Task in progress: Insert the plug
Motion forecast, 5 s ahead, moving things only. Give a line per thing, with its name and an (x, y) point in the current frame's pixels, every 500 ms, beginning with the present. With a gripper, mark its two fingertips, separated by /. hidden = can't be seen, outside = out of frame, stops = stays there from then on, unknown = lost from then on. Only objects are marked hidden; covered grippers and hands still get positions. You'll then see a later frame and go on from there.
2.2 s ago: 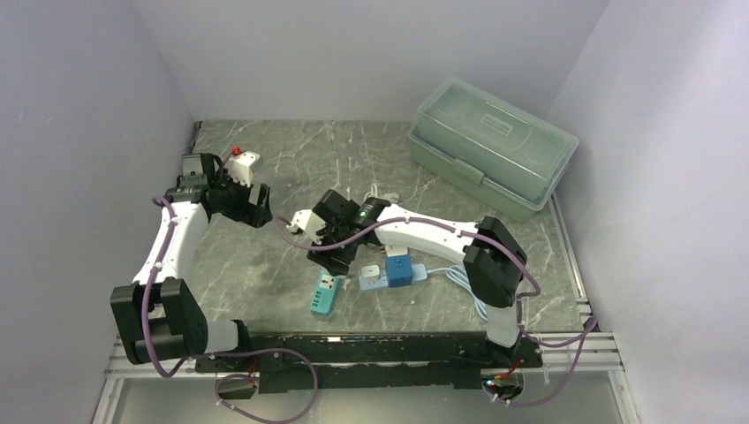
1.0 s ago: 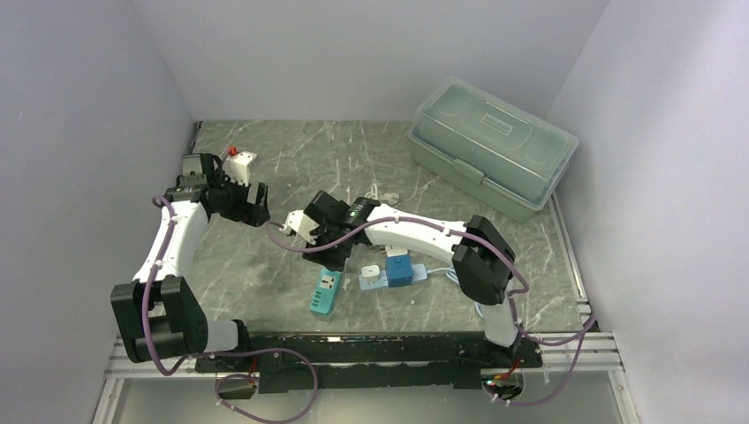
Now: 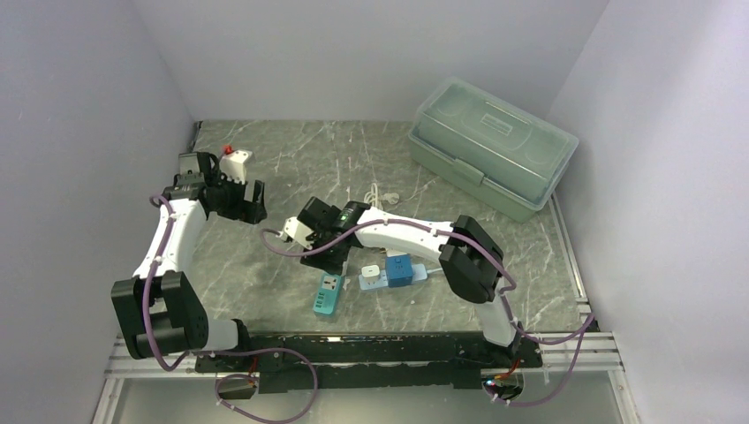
teal power strip: (330, 288) (328, 289) (317, 288) (308, 290) (307, 291) (307, 293) (309, 295) stops
robot's left gripper: (237, 206)/(265, 214) (233, 201)/(262, 209) (227, 195)/(257, 203) (226, 194)/(256, 201) (225, 189)/(255, 197) (226, 189)/(256, 196) (230, 190)/(259, 198) (239, 190)/(262, 198) (289, 239)/(299, 249) (303, 249)/(306, 258) (312, 258)/(313, 267)
robot's right gripper: (332, 271)/(337, 251) (329, 274)/(336, 254) (315, 271)/(324, 253) (305, 273)/(315, 255) (306, 275)/(317, 257) (304, 275)/(316, 258) (310, 286)/(329, 258) (317, 272)/(334, 248) (325, 256)/(330, 251) stops

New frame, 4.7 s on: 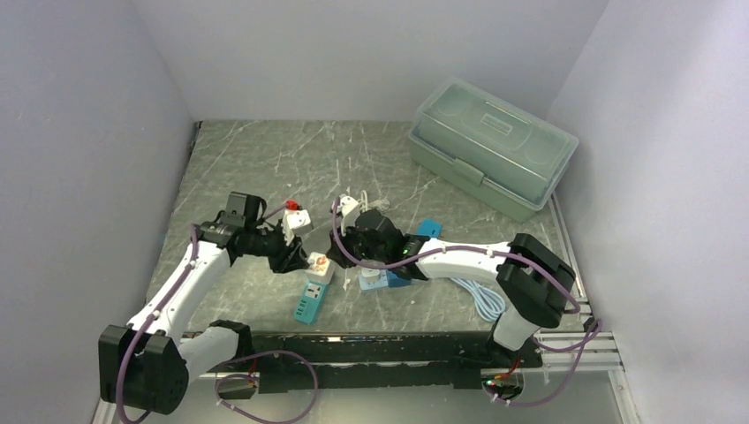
robot's left gripper: (307, 256)/(309, 265) (315, 262)/(316, 271) (323, 264)/(323, 273) (322, 272)/(321, 276) (324, 274)/(322, 278) (316, 275)/(315, 277) stops
robot's right gripper: (327, 254)/(332, 248) (324, 256)/(327, 253) (327, 256)/(329, 254) (327, 256)/(328, 254) (325, 255)/(325, 255) (327, 258)/(331, 254) (334, 241)/(334, 241) (325, 259)/(325, 258) (317, 250)/(317, 250) (320, 267)/(320, 267) (321, 266)/(321, 265)

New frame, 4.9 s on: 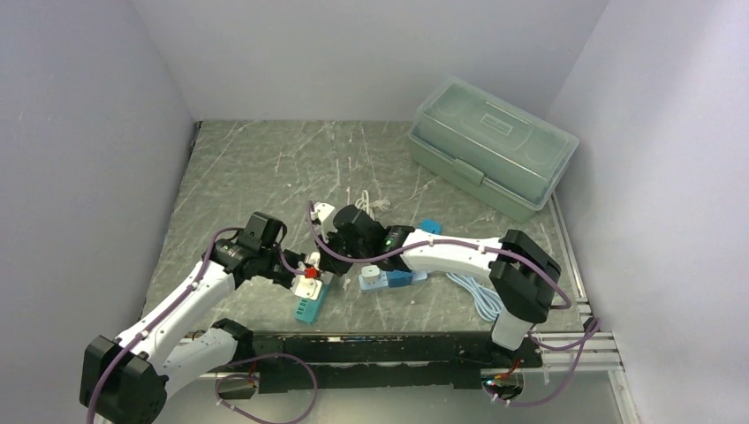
robot's left gripper: (314, 274)/(314, 274) (314, 274)/(314, 274) (314, 273)/(314, 273) (313, 273)/(313, 273) (311, 270)/(308, 280) (313, 233)/(310, 270) (308, 216)/(314, 252) (306, 214)/(313, 250) (306, 206)/(316, 241) stops
robot's right gripper: (320, 266)/(320, 266) (320, 262)/(320, 262) (310, 250)/(310, 249) (317, 266)/(317, 266) (314, 240)/(338, 217) (384, 218)/(416, 214) (387, 241)/(414, 239) (387, 229)/(393, 229) (374, 217)/(400, 212) (371, 248)/(399, 237) (374, 249)/(396, 239)

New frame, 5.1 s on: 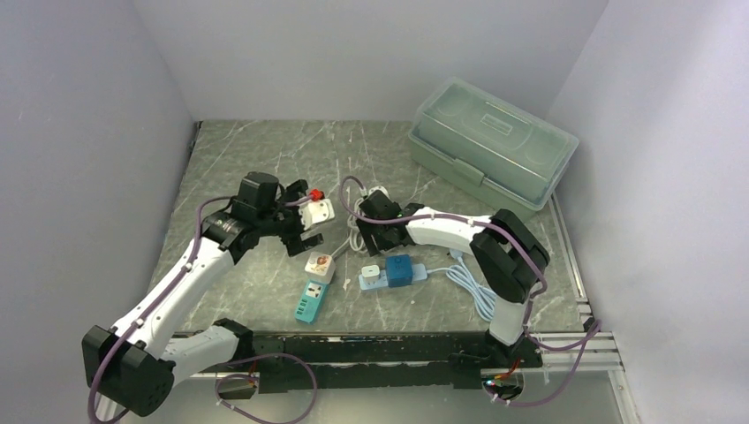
robot's left gripper: (307, 204)/(317, 239) (312, 188)/(333, 212) (326, 201)/(346, 215) (342, 208)/(343, 208) (344, 211)/(344, 212) (340, 219)/(340, 221) (339, 222)/(339, 224) (340, 215)/(338, 225) (336, 211)/(334, 238) (335, 220)/(334, 240) (338, 222)/(336, 234)
robot's right gripper: (374, 248)/(396, 238) (359, 229)/(382, 217) (342, 227)/(365, 213) (334, 224)/(357, 209) (349, 219)/(368, 197) (342, 235)/(346, 224) (331, 236)/(333, 226) (330, 233)/(331, 230) (339, 227)/(342, 224) (339, 225)/(341, 221) (334, 231)/(335, 227)

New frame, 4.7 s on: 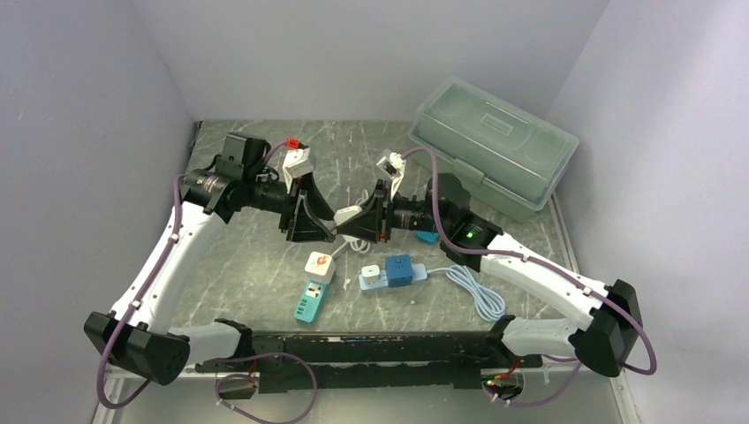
white cube socket adapter: (320, 267) (320, 267) (320, 267) (320, 267) (320, 267) (320, 267) (318, 266) (312, 262) (306, 259) stops
white flat plug: (348, 217) (345, 220) (346, 224) (348, 224) (363, 237) (365, 247) (361, 254) (348, 252) (336, 248) (330, 250) (328, 253)
robot's left gripper: (337, 219)/(335, 238) (338, 225)/(336, 233) (334, 234)/(333, 239) (334, 221)/(330, 253) (314, 250)/(309, 285) (322, 245)/(314, 278) (321, 254)/(316, 276) (307, 248)/(305, 269) (302, 249)/(300, 270) stops
robot's right gripper: (337, 228)/(339, 224) (334, 232)/(336, 228) (337, 235)/(338, 231) (338, 234)/(340, 229) (357, 246)/(359, 242) (364, 255)/(367, 251) (352, 264)/(354, 259) (343, 260)/(345, 256) (329, 252)/(331, 247) (324, 259)/(325, 254) (321, 259)/(322, 254)

